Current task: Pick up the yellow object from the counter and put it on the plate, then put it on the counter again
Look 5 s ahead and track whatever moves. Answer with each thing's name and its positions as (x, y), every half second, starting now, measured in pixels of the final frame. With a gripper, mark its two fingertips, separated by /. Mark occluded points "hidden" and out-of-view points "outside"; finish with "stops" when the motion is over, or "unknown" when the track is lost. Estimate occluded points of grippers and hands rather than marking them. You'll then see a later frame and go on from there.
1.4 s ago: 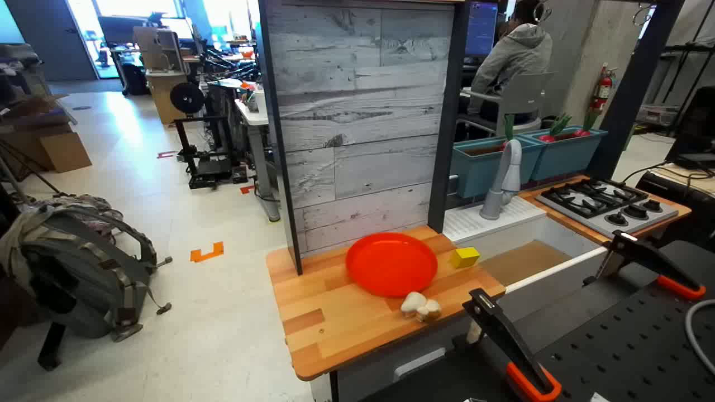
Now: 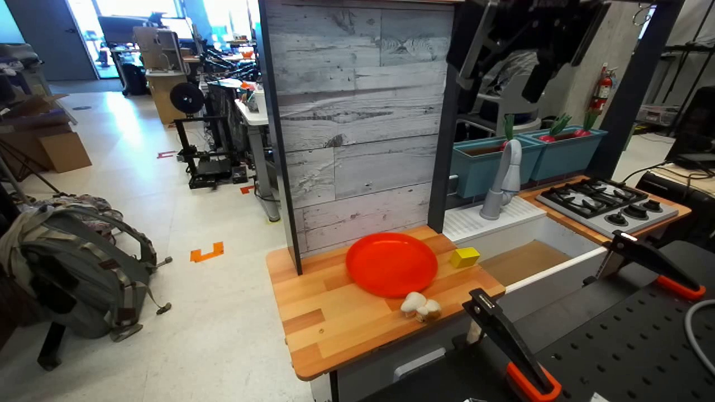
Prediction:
yellow block: (465, 258) (465, 258) (465, 258) (465, 258) (463, 257) (453, 250) (436, 240) (419, 242) (407, 249) (403, 254) (402, 255)
gripper: (527, 100)/(467, 109) (535, 154)/(484, 164) (522, 201)/(476, 206) (498, 243)/(455, 248) (477, 258)/(449, 261) (459, 253)/(439, 255) (438, 235)/(418, 237) (419, 236)/(399, 238) (412, 249)/(393, 252) (409, 253)/(389, 257) (413, 238)/(376, 245)

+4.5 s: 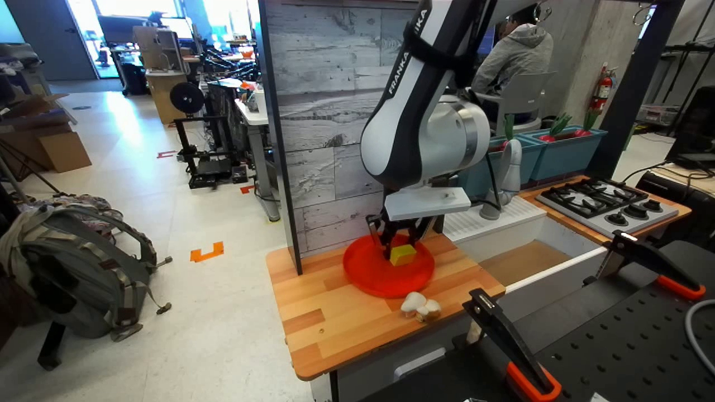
yellow block: (402, 255) (402, 255) (402, 255) (402, 255) (402, 255) (402, 255) (402, 255) (402, 255) (395, 255) (379, 267) (357, 290)
gripper: (409, 252)/(388, 256) (413, 237)/(376, 243) (423, 221)/(382, 227) (456, 228)/(411, 236) (462, 233)/(418, 240) (449, 238)/(408, 245) (433, 242)/(394, 249) (417, 250)/(386, 257) (406, 254)/(387, 257) (385, 258)/(364, 262) (360, 282)/(337, 289)

